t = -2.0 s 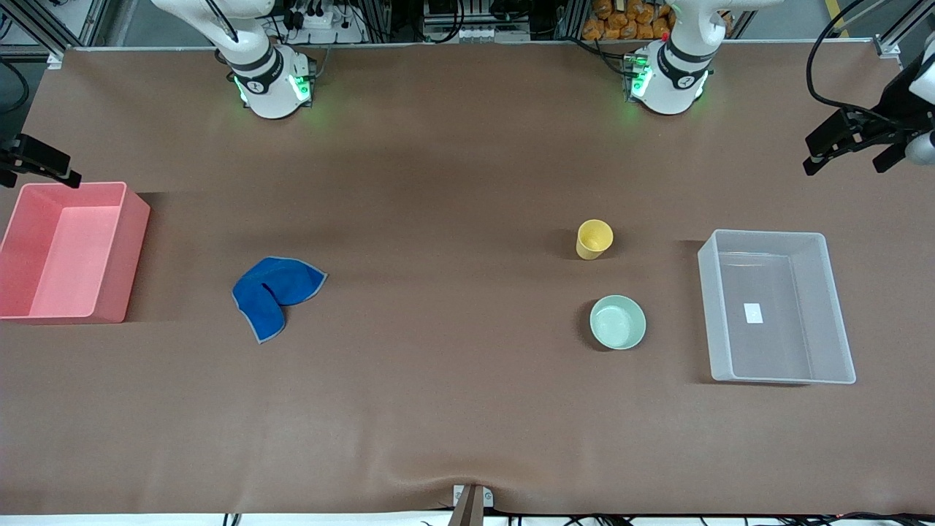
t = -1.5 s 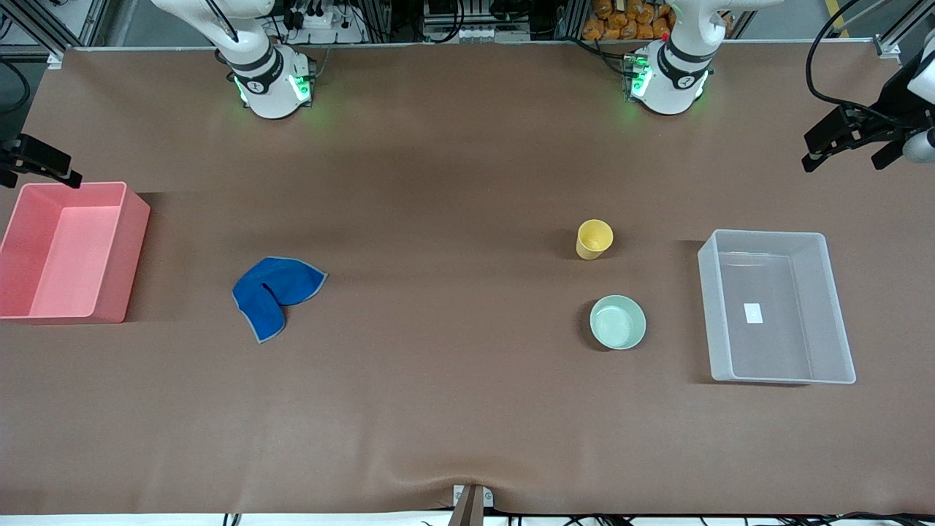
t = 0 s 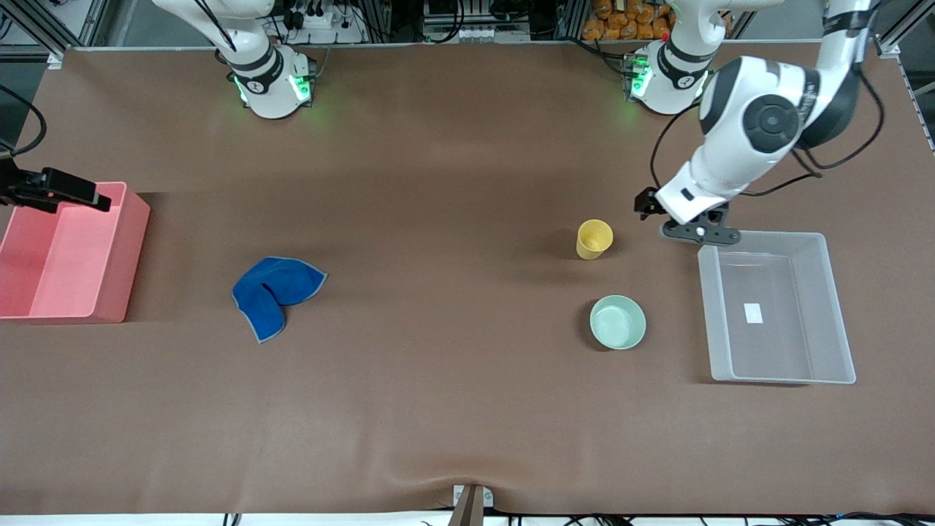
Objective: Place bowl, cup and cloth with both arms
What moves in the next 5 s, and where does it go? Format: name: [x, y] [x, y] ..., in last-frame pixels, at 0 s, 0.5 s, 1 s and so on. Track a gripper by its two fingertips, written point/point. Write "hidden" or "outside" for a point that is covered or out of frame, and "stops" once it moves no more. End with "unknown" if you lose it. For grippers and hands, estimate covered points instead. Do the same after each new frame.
yellow cup: [593, 240] [593, 240] [593, 239] [600, 242] [636, 253] [707, 255] [778, 257] [775, 264] [760, 268] [745, 273] hidden
robot's left gripper: [643, 217]/[687, 222] [609, 225]/[636, 227] [603, 235]/[621, 236] [609, 241]/[610, 241] [655, 248]/[656, 248] [749, 254]/[750, 254] [807, 258]/[808, 258] [794, 277]/[795, 277] [768, 277]/[770, 277] [758, 279]/[781, 286] [744, 276]/[790, 281]
robot's right gripper: [61, 208]/[109, 206] [94, 253]/[139, 252] [138, 286]/[179, 286] [154, 294]/[194, 294] [155, 295]/[195, 295] [155, 295]/[195, 295] [155, 295]/[195, 295] [158, 304]/[197, 307] [184, 311]/[223, 318] [205, 311]/[239, 323] [224, 300]/[258, 311]

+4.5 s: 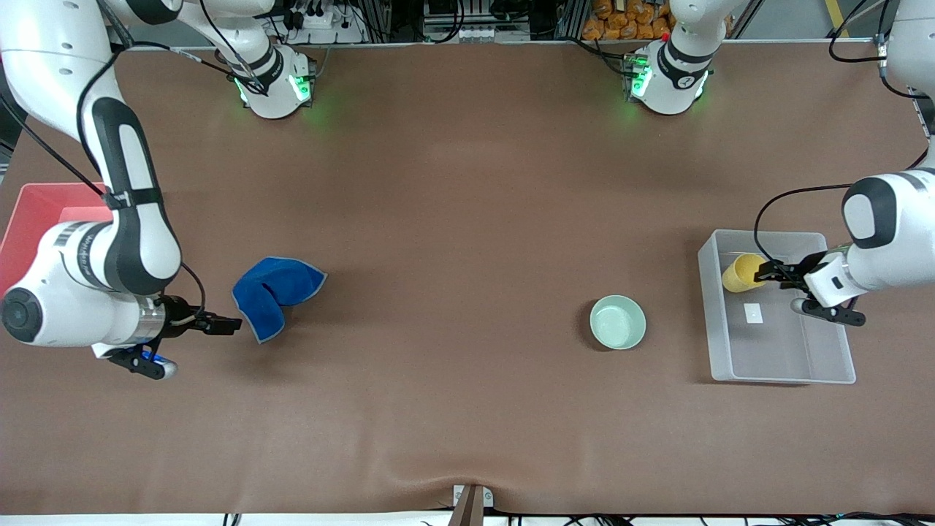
pale green bowl: [617, 321] [617, 321] [617, 321] [617, 321] [617, 321] [617, 321] [618, 324] [633, 331] [680, 340] [749, 345] [780, 343]
blue cloth: [275, 294] [275, 294] [275, 294] [275, 293] [276, 292] [276, 291] [275, 295] [266, 301] [243, 306] [191, 289] [135, 273]
robot's left gripper: [757, 279]/[781, 285] [745, 276]/[791, 281] [661, 279]/[704, 273] [623, 292]/[664, 283] [612, 306]/[650, 296] [633, 317]/[669, 306] [630, 317]/[643, 313] [650, 333]/[652, 333] [702, 342]/[704, 341] [783, 349]/[785, 349] [817, 357]/[818, 357]
robot's right gripper: [204, 311]/[239, 323] [223, 300]/[257, 311] [229, 294]/[265, 300] [239, 291]/[276, 295] [251, 293]/[276, 295] [264, 293]/[266, 293] [263, 297]/[265, 298] [256, 304]/[258, 305] [227, 309]/[229, 309] [176, 289]/[178, 290] [89, 269]/[91, 269]

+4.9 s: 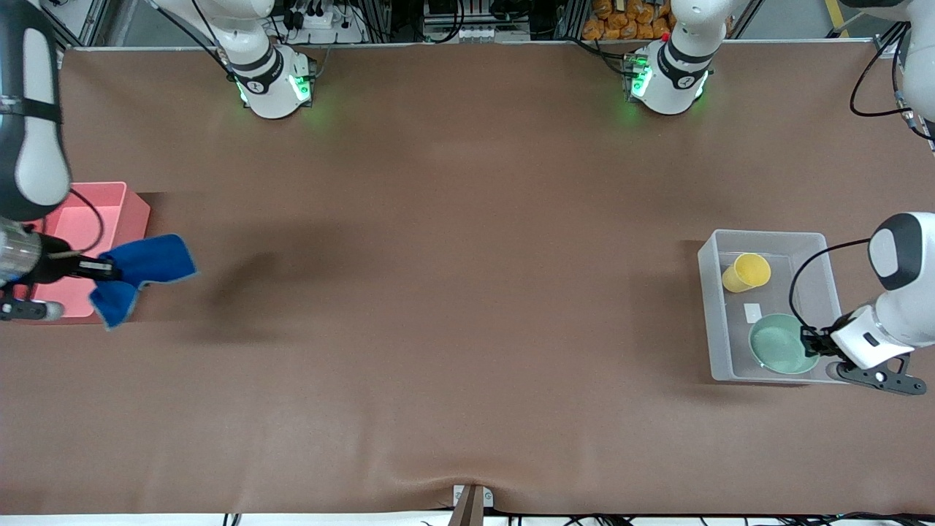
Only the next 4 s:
pale green bowl: [783, 343] [774, 341] [765, 340] [756, 338] stops
blue cloth: [140, 273] [121, 272] [101, 270] [81, 269] stops
robot's left gripper: [810, 354]/[812, 354] [804, 351]/[806, 351] [770, 342]/[790, 347] [802, 344]/[854, 352] [833, 306]/[898, 313] [825, 246]/[891, 247] [810, 226]/[876, 228] [805, 200]/[871, 199] [794, 185]/[858, 182]
robot's right gripper: [114, 275]/[117, 275] [25, 258]/[28, 258] [39, 263]/[41, 263] [59, 266]/[72, 266] [4, 276]/[53, 275] [67, 262]/[119, 266] [68, 209]/[122, 214] [50, 180]/[106, 183] [39, 176]/[95, 179]

